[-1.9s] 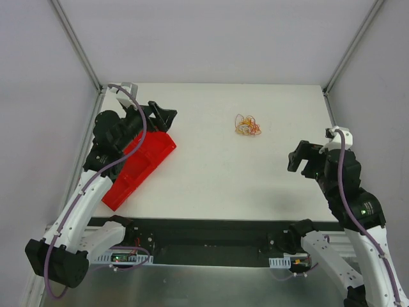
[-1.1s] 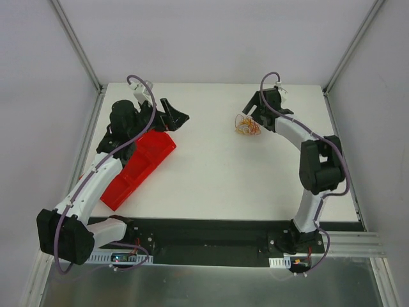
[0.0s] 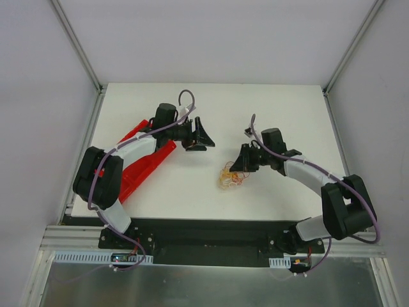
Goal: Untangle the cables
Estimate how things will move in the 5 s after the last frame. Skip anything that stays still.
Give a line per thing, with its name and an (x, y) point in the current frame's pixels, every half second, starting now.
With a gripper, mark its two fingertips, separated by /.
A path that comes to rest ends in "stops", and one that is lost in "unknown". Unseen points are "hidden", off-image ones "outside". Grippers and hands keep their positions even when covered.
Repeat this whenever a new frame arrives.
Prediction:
orange cable: (235, 176) (233, 185) (234, 186) (234, 184) (235, 177) (247, 172) (242, 177) (235, 184) (234, 185) (257, 174) (274, 156)
red cable: (235, 174) (233, 179) (233, 181) (232, 177) (226, 161) (218, 149) (209, 148) (206, 151) (208, 144) (229, 132) (251, 124)
yellow cable: (229, 177) (228, 188) (229, 188) (229, 187) (233, 183) (248, 180) (250, 184) (247, 188) (247, 189) (250, 188) (252, 187)
yellow cable: (228, 179) (227, 190) (228, 190) (228, 189) (232, 185) (247, 182) (250, 186) (248, 191) (248, 191) (250, 191) (252, 191)
white cable: (226, 181) (228, 189) (228, 191) (228, 189) (231, 185) (245, 183) (248, 187) (246, 191) stops
robot's left gripper: (207, 147)/(215, 143) (219, 162)/(229, 160) (220, 166)/(229, 167) (223, 166)/(223, 166) (205, 134)/(206, 135) (173, 118)/(174, 119) (165, 116)/(166, 116) (170, 118)/(171, 118) (165, 117)/(166, 117) (182, 122)/(183, 122) (193, 129)/(194, 129)
robot's right gripper: (230, 170)/(231, 170) (232, 183)/(243, 182) (230, 181)/(239, 183) (232, 180)/(241, 182) (233, 174)/(235, 174) (250, 173)/(261, 176) (258, 171)/(275, 172) (223, 166)/(235, 158) (213, 171)/(214, 170) (269, 115)/(269, 115) (281, 106)/(281, 106)

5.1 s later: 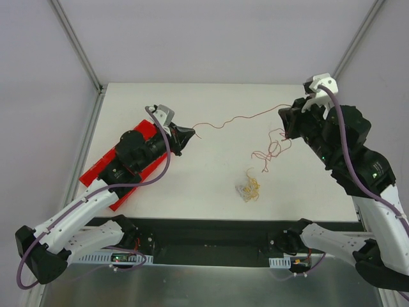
orange cable: (270, 151) (255, 162) (240, 173) (232, 176) (224, 170) (214, 166) (206, 169) (202, 171) (202, 169) (198, 157) (197, 157)
red cable: (251, 124) (244, 143) (238, 163) (232, 168) (230, 165) (221, 171) (206, 193) (199, 202) (199, 201) (232, 172) (222, 173)
robot's left gripper: (194, 129)/(195, 130) (195, 130)/(196, 130) (200, 131)/(213, 148) (215, 143)/(224, 158) (222, 149)/(222, 150) (200, 150)/(200, 151) (206, 146)/(206, 147) (204, 146)/(204, 147) (201, 146)/(202, 147) (181, 138)/(182, 140) (182, 131)/(183, 132)
robot's right gripper: (279, 110)/(279, 110) (242, 153)/(242, 153) (239, 149)/(239, 149) (229, 153)/(229, 153) (224, 157)/(224, 157) (236, 143)/(240, 145) (220, 169)/(230, 166) (205, 179)/(212, 175) (190, 179)/(195, 177) (239, 154)/(241, 156) (258, 159)/(268, 164)

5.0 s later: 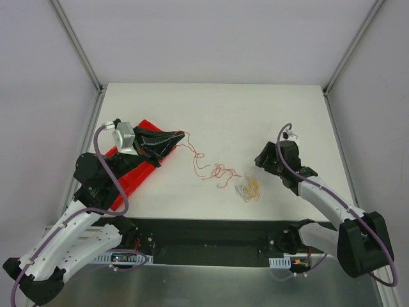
orange cable: (197, 157) (192, 161) (190, 163) (163, 141) (124, 144) (157, 125) (144, 112) (142, 115) (142, 122) (145, 132) (147, 139)
red cable: (221, 174) (212, 182) (209, 182) (230, 170) (237, 166) stops
robot's left gripper: (183, 131)/(184, 132) (185, 131)/(186, 132) (180, 132)/(181, 133) (123, 113)/(124, 115) (100, 87)/(101, 89) (152, 86)/(154, 86) (134, 87)/(135, 87) (122, 76)/(123, 76) (129, 83)/(130, 83) (126, 90)/(127, 90) (138, 109)/(139, 108)
robot's right gripper: (256, 159)/(267, 164) (214, 164)/(224, 166) (198, 175)/(208, 177) (225, 164)/(233, 168) (236, 157)/(244, 163) (231, 161)/(240, 165) stops

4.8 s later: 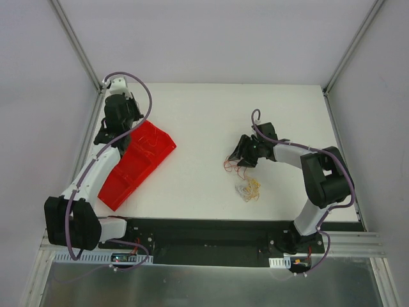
robot's left gripper: (135, 104)/(136, 104) (139, 123)/(140, 122) (129, 128)/(130, 127) (135, 133)/(140, 130) (124, 126)/(139, 117) (123, 125)/(134, 121) (132, 126)/(133, 126) (149, 132)/(149, 132) (136, 130)/(149, 123) (177, 119)/(191, 117) (225, 166)/(236, 169)
robot's right gripper: (230, 159)/(238, 164) (230, 159)/(238, 164) (230, 159)/(238, 164) (230, 159)/(238, 164) (230, 159)/(238, 164) (230, 159)/(238, 164) (230, 159)/(238, 164) (230, 159)/(238, 164) (230, 159)/(238, 164) (231, 161)/(239, 166) (241, 176)/(254, 179)

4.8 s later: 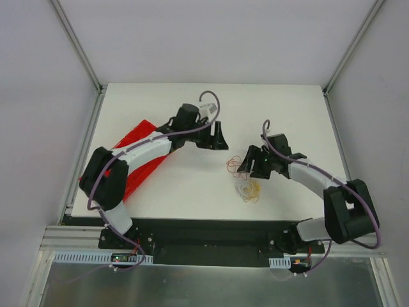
red cable: (236, 167) (237, 165) (235, 162) (191, 140) (151, 133) (149, 141) (149, 142) (149, 142) hidden (149, 142) (149, 142)
yellow cable: (254, 189) (255, 192) (256, 194) (256, 194) (255, 193) (254, 193) (250, 192) (246, 189) stops
yellow cable: (253, 193) (254, 194) (254, 196) (254, 196) (254, 196) (253, 196) (250, 196) (245, 194) stops
robot's left gripper: (217, 145)/(228, 146) (228, 161)/(238, 165) (229, 157)/(230, 158) (178, 118)/(179, 118) (139, 127)/(140, 127) (143, 133)/(144, 133) (147, 124)/(161, 119) (196, 139)/(206, 140) (203, 143)/(214, 144) (221, 165)/(230, 167) (225, 167)/(234, 171)
robot's right gripper: (238, 170)/(250, 175) (246, 186)/(258, 189) (254, 188)/(259, 190) (253, 185)/(258, 186) (253, 185)/(258, 186) (253, 185)/(258, 187) (241, 184)/(247, 186) (242, 176)/(255, 178) (247, 188)/(253, 189) (251, 176)/(251, 176) (245, 174)/(251, 174)

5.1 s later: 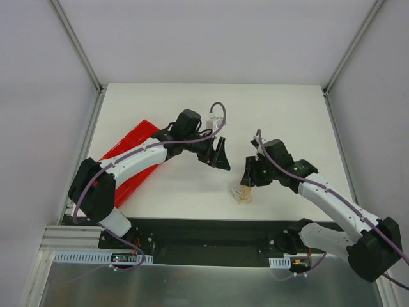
yellow cable: (245, 191) (245, 194) (245, 194) (243, 179) (242, 163) (232, 163) (250, 143) (276, 135) (277, 135) (274, 113) (292, 90)
yellow cable: (245, 194) (245, 196) (245, 196) (241, 186) (236, 175) (225, 177) (232, 179) (255, 181) (256, 184) (242, 172) (227, 162)
white cable: (237, 193) (237, 193) (237, 193) (234, 188) (234, 181) (227, 180) (221, 193) (235, 203) (240, 204) (240, 192) (240, 175)
robot's left gripper: (222, 162)/(231, 167) (212, 146)/(224, 155) (212, 146)/(224, 155) (213, 147)/(224, 156) (217, 150)/(226, 159) (225, 153)/(232, 164) (223, 160)/(234, 163) (213, 153)/(227, 159) (241, 151)/(250, 162) (256, 153)/(266, 159) (206, 156)/(218, 158)
robot's right gripper: (242, 182)/(249, 182) (240, 193)/(246, 190) (242, 190)/(249, 186) (245, 188)/(245, 188) (251, 148)/(251, 148) (234, 150)/(234, 150) (256, 116)/(256, 116) (298, 118)/(298, 118) (290, 116)/(290, 116) (291, 88)/(291, 88) (318, 56)/(318, 56)

